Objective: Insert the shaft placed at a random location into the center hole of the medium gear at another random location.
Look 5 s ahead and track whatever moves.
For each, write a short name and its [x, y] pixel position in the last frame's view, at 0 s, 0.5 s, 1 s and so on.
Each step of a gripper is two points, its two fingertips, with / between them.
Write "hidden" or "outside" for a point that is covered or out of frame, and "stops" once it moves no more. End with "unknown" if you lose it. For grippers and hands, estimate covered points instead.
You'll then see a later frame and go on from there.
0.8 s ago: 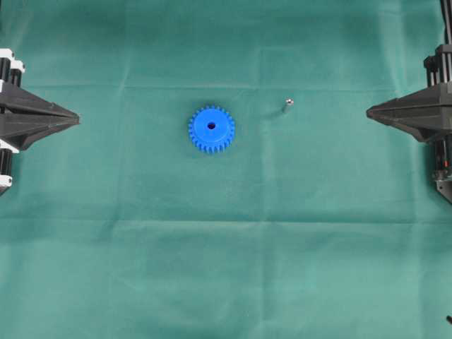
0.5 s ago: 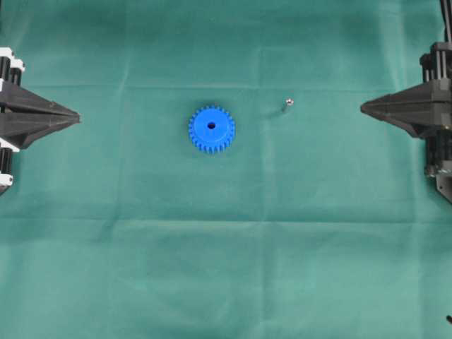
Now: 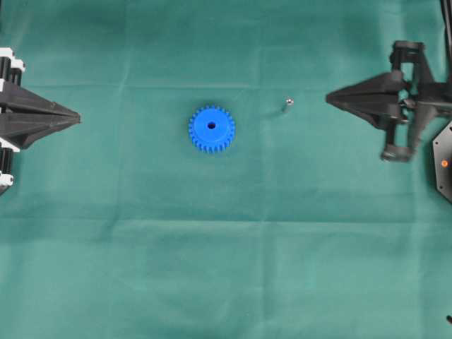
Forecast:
small metal shaft: [287, 106] [287, 106] [287, 106] [287, 105] [286, 103] [283, 96] [265, 97] [225, 110] [209, 117] [209, 119] [212, 119]
robot's left gripper: [58, 103]/[58, 109] [61, 105]/[61, 110] [64, 106]/[63, 112] [65, 107]/[65, 113] stops
robot's right gripper: [322, 99]/[323, 93] [281, 112]/[291, 74] [276, 114]/[287, 79] [283, 100]/[285, 95] [280, 97]/[281, 92] [280, 82]/[282, 76] [263, 92]/[264, 86] [204, 108]/[205, 102] [201, 109]/[202, 102] [199, 113]/[200, 107] [205, 109]/[206, 103]

